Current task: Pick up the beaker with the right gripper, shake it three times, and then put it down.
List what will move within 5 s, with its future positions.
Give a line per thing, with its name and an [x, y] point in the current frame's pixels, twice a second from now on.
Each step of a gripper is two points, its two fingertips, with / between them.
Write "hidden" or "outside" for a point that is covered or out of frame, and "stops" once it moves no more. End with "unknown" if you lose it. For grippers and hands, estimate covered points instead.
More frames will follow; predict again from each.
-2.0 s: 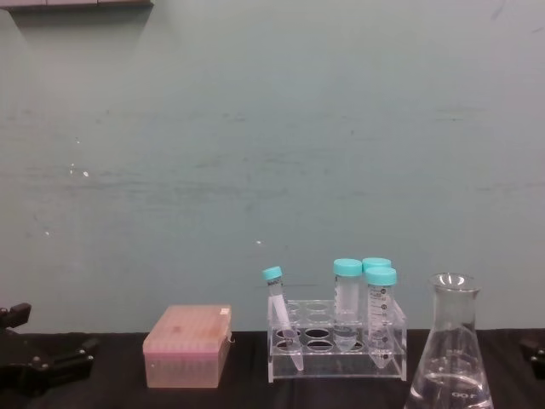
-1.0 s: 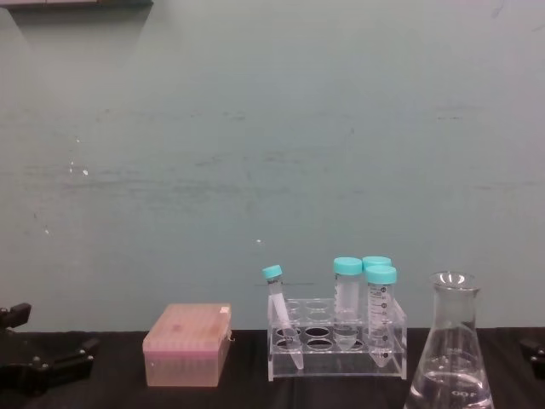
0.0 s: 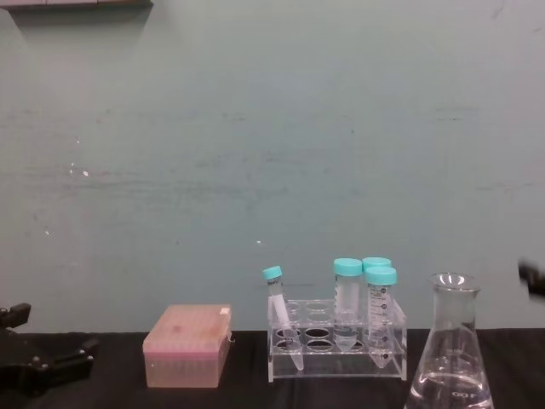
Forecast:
robot's right gripper: [525, 270]/outside [468, 163]/[528, 151] [458, 244]/[515, 229] [457, 287]/[516, 271] [433, 303]/[493, 291] [410, 310]/[469, 299] [401, 304]/[459, 294] [404, 313]/[462, 303] [404, 312]/[463, 301] [406, 312]/[460, 302] [419, 309]/[447, 304]

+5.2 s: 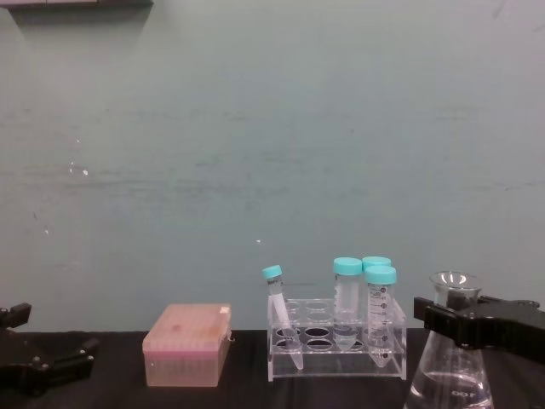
clear glass conical flask with liquid: [451, 353] [453, 354] [436, 311] [414, 292] [428, 286] [489, 268] [506, 264] [488, 300] [478, 324] [478, 330] [478, 329]
robot's right gripper: [420, 309]/[447, 304] [422, 309]/[449, 304] [414, 230]/[440, 227] [415, 204]/[434, 225] [429, 216]/[444, 243] [448, 226]/[471, 202] [467, 234]/[482, 201] [436, 249]/[461, 233] [441, 267]/[468, 257] [443, 271]/[469, 263] [443, 270]/[469, 262]

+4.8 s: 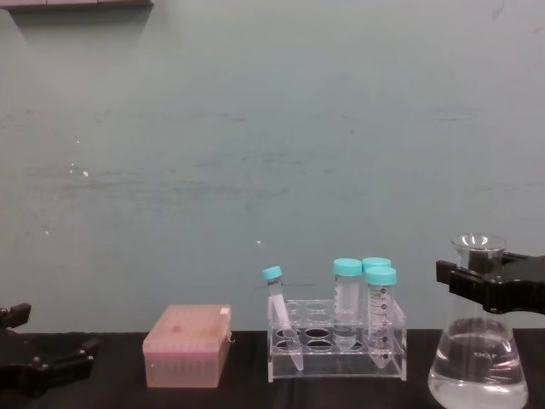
clear glass conical flask with liquid: [478, 330] [478, 328] [440, 320] [427, 307] [498, 313] [506, 300] [493, 301] [482, 314] [481, 320] [476, 318] [459, 313]
robot's right gripper: [443, 270]/[469, 262] [442, 269]/[469, 261] [432, 245]/[455, 252] [442, 229]/[458, 252] [455, 265]/[477, 242] [473, 267]/[487, 234] [452, 239]/[477, 229] [448, 254]/[474, 246] [448, 256]/[474, 249] [448, 256]/[474, 249] [458, 235]/[477, 254]

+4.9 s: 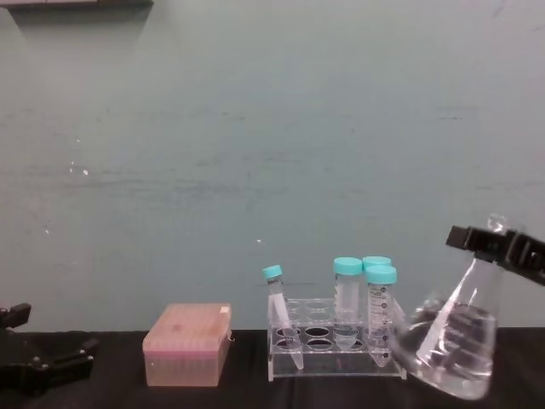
clear glass conical flask with liquid: [457, 314] [466, 311] [495, 297] [513, 292] [502, 312] [500, 325] stops
robot's right gripper: [454, 238]/[476, 250] [466, 235]/[479, 262] [469, 248]/[493, 230] [476, 257]/[496, 228] [460, 255]/[485, 247] [466, 265]/[492, 258] stops

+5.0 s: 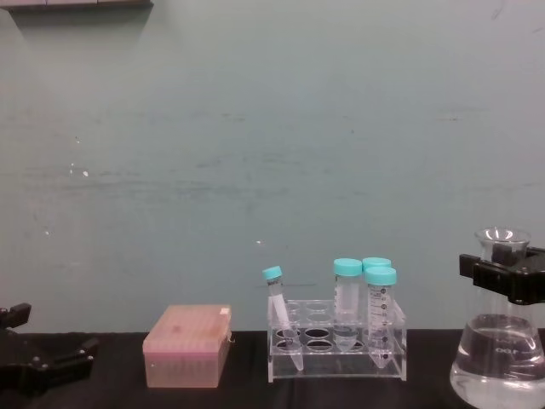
clear glass conical flask with liquid: [500, 325] [500, 325] [500, 325] [500, 325] [500, 325] [500, 325] [499, 328] [490, 327] [483, 330] [492, 330] [492, 336]
robot's right gripper: [466, 265]/[492, 257] [466, 265]/[492, 257] [466, 265]/[492, 257] [466, 265]/[492, 257] [466, 265]/[492, 257] [466, 265]/[492, 257] [466, 267]/[492, 259] [462, 262]/[488, 254] [445, 272]/[470, 266] [462, 268]/[488, 262] [457, 278]/[483, 271]

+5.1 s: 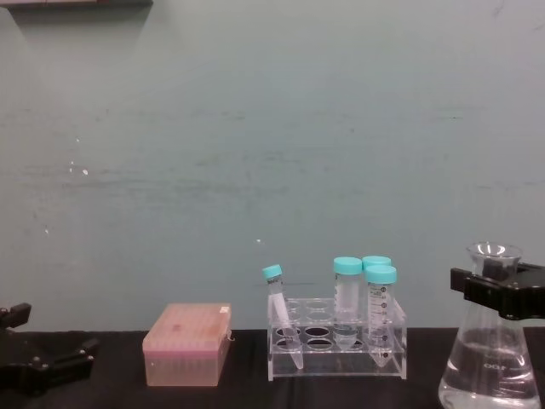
clear glass conical flask with liquid: [491, 337] [486, 335] [485, 338] [482, 341] [478, 344] [474, 345] [472, 348] [470, 346] [468, 346] stops
robot's right gripper: [457, 278]/[483, 272] [453, 274]/[480, 268] [451, 276]/[477, 270] [452, 285]/[478, 279] [446, 289]/[472, 283] [442, 291]/[468, 285] [441, 295]/[466, 289] [440, 293]/[465, 288] [437, 292]/[462, 288] stops

